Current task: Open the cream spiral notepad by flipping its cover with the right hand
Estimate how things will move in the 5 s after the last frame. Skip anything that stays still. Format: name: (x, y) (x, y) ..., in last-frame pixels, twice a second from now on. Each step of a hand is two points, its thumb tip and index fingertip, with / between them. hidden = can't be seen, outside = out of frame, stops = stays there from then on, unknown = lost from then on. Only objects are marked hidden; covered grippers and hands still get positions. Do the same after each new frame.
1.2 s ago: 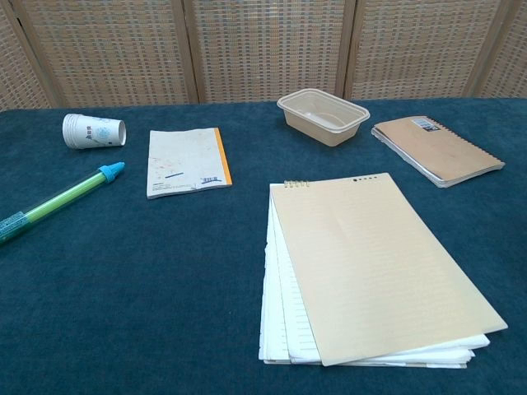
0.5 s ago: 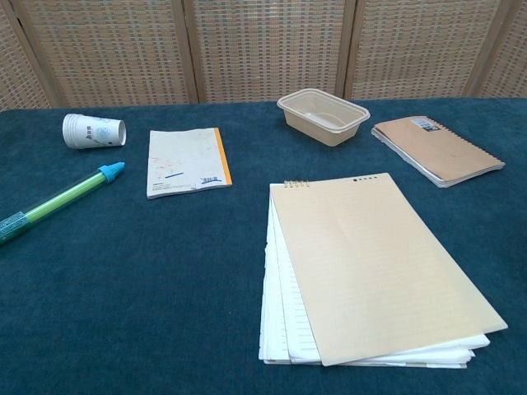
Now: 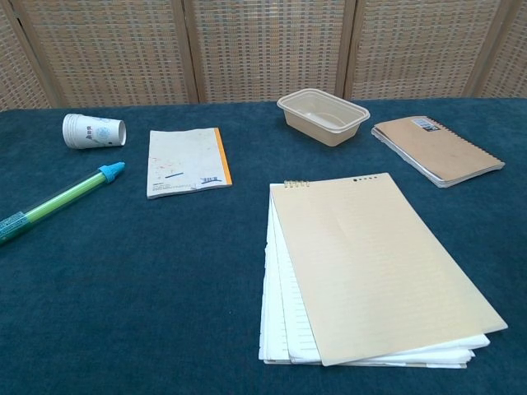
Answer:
cream spiral notepad: (371, 270) (371, 270) (371, 270) (371, 270) (371, 270) (371, 270) (371, 270) (355, 255) (340, 240) (323, 223) (320, 221)
right robot hand: outside (506, 230)/(456, 101) (439, 280)/(393, 174) (439, 326)/(388, 215) (435, 345)/(382, 233) (434, 355)/(382, 242) (433, 363)/(381, 251) (417, 335)/(377, 246) (405, 295)/(369, 226) (378, 245)/(348, 185) (360, 209)/(329, 156)

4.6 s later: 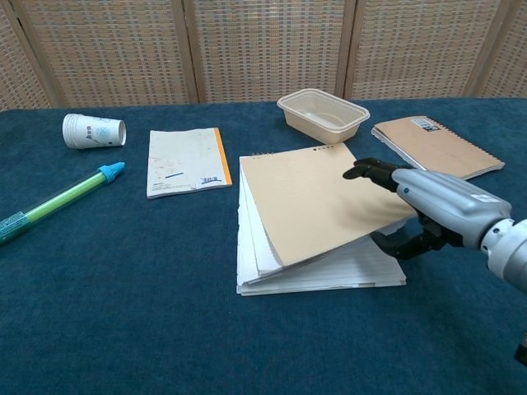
cream spiral notepad: (319, 220) (320, 221) (326, 222) (343, 234) (380, 263) (416, 305) (413, 309) (393, 239) (378, 222) (366, 236) (358, 244)
right robot hand: (372, 235)/(343, 176) (356, 203)/(326, 151) (348, 181)/(334, 143) (372, 174)/(371, 143) (439, 204)/(441, 172) (511, 260)/(515, 225) (497, 257)/(498, 222) (430, 126)/(428, 95) (388, 71)/(384, 48) (362, 98)/(353, 66) (351, 122)/(333, 68)

